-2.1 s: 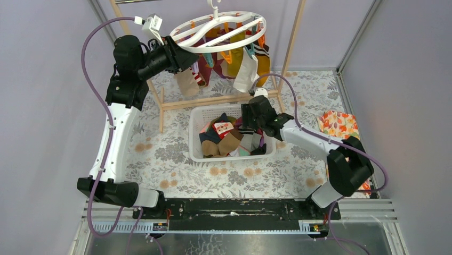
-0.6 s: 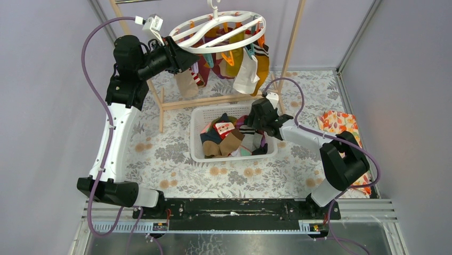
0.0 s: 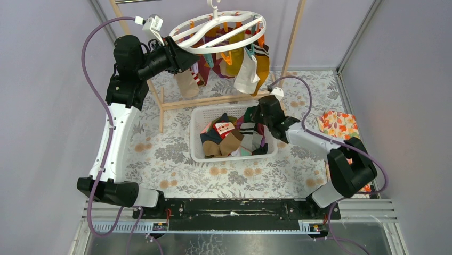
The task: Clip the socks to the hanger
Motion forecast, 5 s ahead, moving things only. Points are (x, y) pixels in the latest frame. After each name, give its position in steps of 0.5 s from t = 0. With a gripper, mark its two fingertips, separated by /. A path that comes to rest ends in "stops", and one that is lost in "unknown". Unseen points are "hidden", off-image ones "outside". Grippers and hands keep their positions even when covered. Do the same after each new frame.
green snowman sock: (251, 115) (239, 120) (234, 138) (233, 138) (232, 138) (231, 138) (225, 130) (225, 129) (227, 131) (229, 134) (236, 140)
robot's right gripper: (253, 112)/(253, 112) (239, 122)/(239, 122) (224, 144)/(234, 138) (219, 135)/(230, 130) (223, 134)/(228, 132) (224, 132)/(224, 132) (216, 118)/(216, 118) (213, 101)/(213, 101) (209, 88)/(209, 88) (219, 113)/(219, 113) (226, 130)/(232, 131)

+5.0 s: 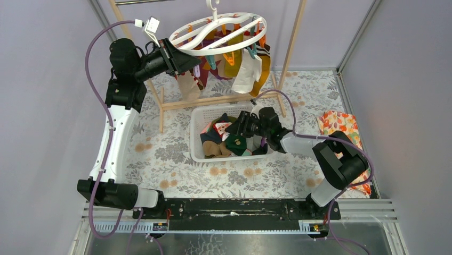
green snowman sock: (237, 141) (237, 139) (233, 137) (237, 143) (238, 144) (238, 143) (235, 143) (231, 138) (218, 132) (206, 110) (206, 108)
robot's right gripper: (225, 129)/(232, 131) (227, 127)/(233, 128) (222, 120)/(223, 120) (233, 136)/(236, 136) (227, 133)/(237, 133) (229, 130)/(232, 131) (228, 131)/(228, 131) (225, 123)/(225, 123) (212, 103)/(212, 103) (203, 88)/(203, 87) (203, 85)/(203, 84)

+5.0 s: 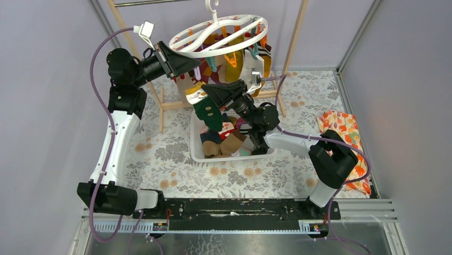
green snowman sock: (206, 108) (207, 104) (208, 104) (208, 104) (208, 105) (208, 105) (208, 103) (208, 103) stops
robot's right gripper: (203, 85)/(203, 84) (206, 80)/(206, 79) (206, 77)/(206, 76) (206, 76)/(206, 76) (205, 81)/(205, 80) (206, 78)/(206, 77) (205, 76)/(205, 76) stops

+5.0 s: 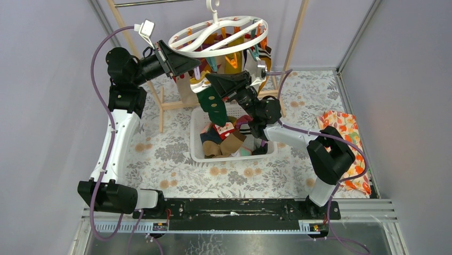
green snowman sock: (210, 100) (211, 98) (210, 96) (210, 96) (208, 96) (200, 96) (191, 95) (192, 97) (192, 97) (195, 89) (200, 78)
robot's left gripper: (200, 62)/(201, 61) (199, 61)/(201, 60) (199, 61)/(201, 60) (198, 64)/(202, 63) (195, 74)/(198, 75) (196, 76)/(196, 76) (190, 75)/(190, 75) (189, 75)/(189, 75) (189, 75)/(189, 75) (183, 73)/(187, 74) (174, 71)/(186, 75)
robot's right gripper: (207, 73)/(207, 73) (207, 70)/(208, 70) (205, 68)/(205, 67) (205, 68)/(205, 67) (204, 68)/(204, 67) (207, 78)/(214, 69) (212, 78)/(225, 72) (205, 70)/(217, 65) (205, 62)/(212, 58) (204, 61)/(207, 60) (201, 67)/(203, 65)

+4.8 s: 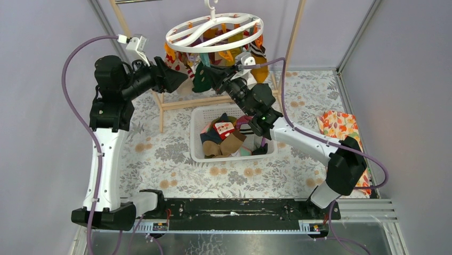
green snowman sock: (201, 76) (197, 80) (191, 85) (186, 85) (180, 89) (186, 86) (182, 83) (182, 87) (182, 89) (181, 89) (183, 86)
white round clip hanger: (215, 35) (210, 37) (206, 38) (204, 38) stops
robot's left gripper: (175, 72)/(188, 75) (181, 66)/(191, 68) (189, 59)/(194, 58) (191, 59)/(197, 57) (186, 60)/(193, 58) (191, 60)/(197, 57) (194, 56)/(195, 56) stops
robot's right gripper: (204, 66)/(206, 65) (197, 69)/(200, 68) (194, 69)/(197, 68) (193, 70)/(195, 69) (193, 71)/(195, 70) (193, 71)/(195, 70) (187, 85)/(207, 74) (213, 113)/(229, 105) (219, 138)/(231, 133) (219, 128)/(227, 126) (222, 123)/(222, 123)

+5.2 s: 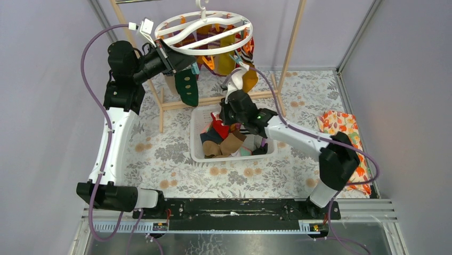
red Santa sock: (220, 125) (228, 127) (233, 124) (234, 125) (232, 125) (231, 125) (230, 125) (219, 122) (207, 118) (201, 112) (198, 108)
white round clip hanger: (203, 35) (204, 35) (204, 35) (205, 35) (205, 35) (205, 35) (205, 35) (208, 36) (212, 37) stops
robot's right gripper: (220, 116)/(220, 116) (237, 124)/(237, 124) (246, 122)/(255, 123) (250, 130)/(260, 128) (236, 138)/(244, 129) (240, 136)/(245, 128) (241, 125)/(241, 125) (226, 106)/(226, 106) (203, 113)/(203, 113) (198, 97)/(198, 97) (201, 92)/(201, 92)

